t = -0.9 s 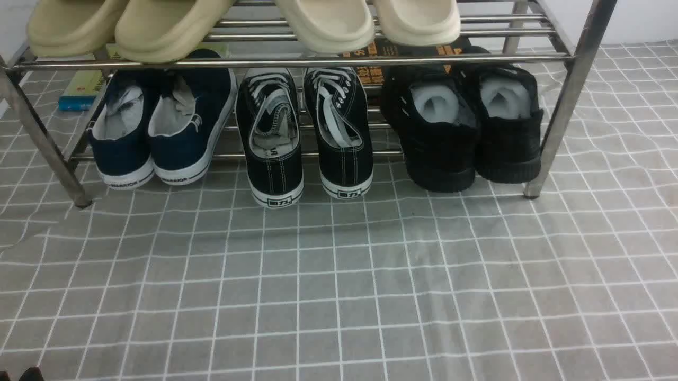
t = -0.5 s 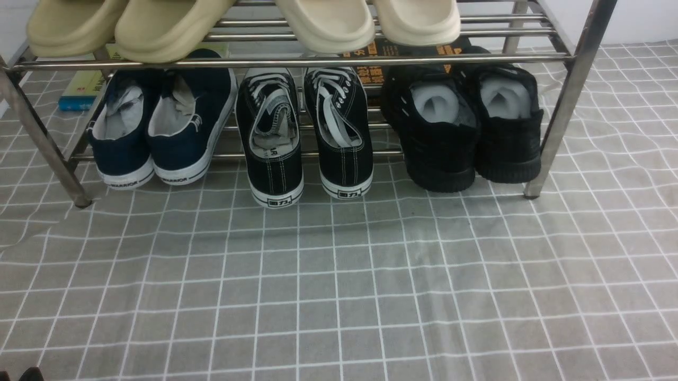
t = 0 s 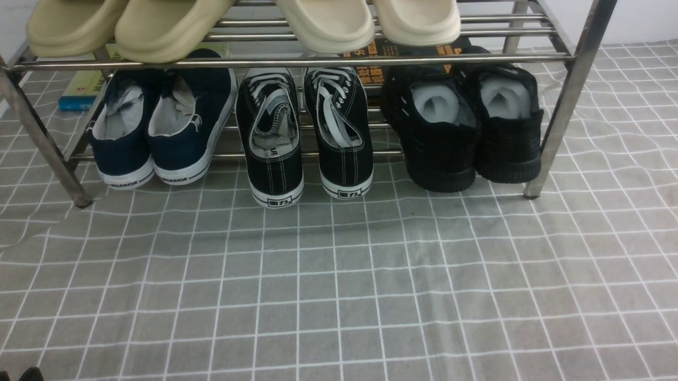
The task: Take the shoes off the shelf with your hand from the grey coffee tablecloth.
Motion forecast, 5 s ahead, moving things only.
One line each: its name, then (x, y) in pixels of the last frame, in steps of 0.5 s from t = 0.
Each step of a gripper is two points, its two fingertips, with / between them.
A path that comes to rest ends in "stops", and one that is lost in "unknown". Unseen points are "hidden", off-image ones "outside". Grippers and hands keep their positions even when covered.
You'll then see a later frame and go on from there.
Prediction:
black knit sneaker: (428, 120) (428, 120) (428, 120) (428, 120) (428, 120) (427, 125) (434, 169) (443, 222) (434, 266) (425, 280) (425, 280)
robot's right gripper: outside outside outside (574, 252)/(593, 249) (430, 131)/(470, 110) (414, 156)/(430, 146) (432, 170)/(433, 169) (446, 281)/(448, 279) (414, 276)/(425, 265) (468, 148)/(500, 128) (469, 139)/(497, 120)

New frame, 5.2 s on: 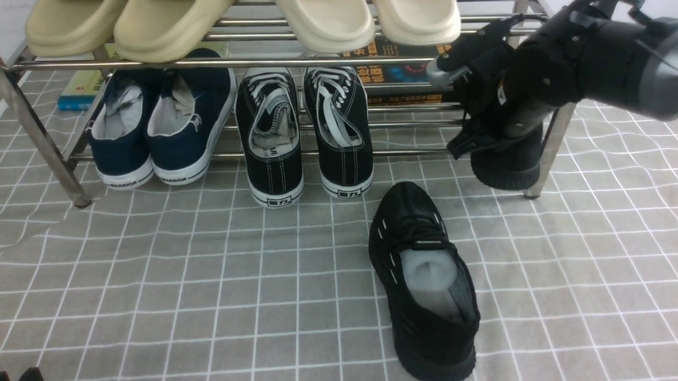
black knit sneaker: (498, 119) (514, 220) (513, 255) (513, 276) stops
robot's right gripper: (485, 140)/(491, 136) (504, 250)/(505, 249) (500, 296)/(502, 295) (507, 295)/(539, 278) (631, 260)/(631, 260) (612, 320)/(612, 320) (614, 327)/(615, 327) outside outside outside outside

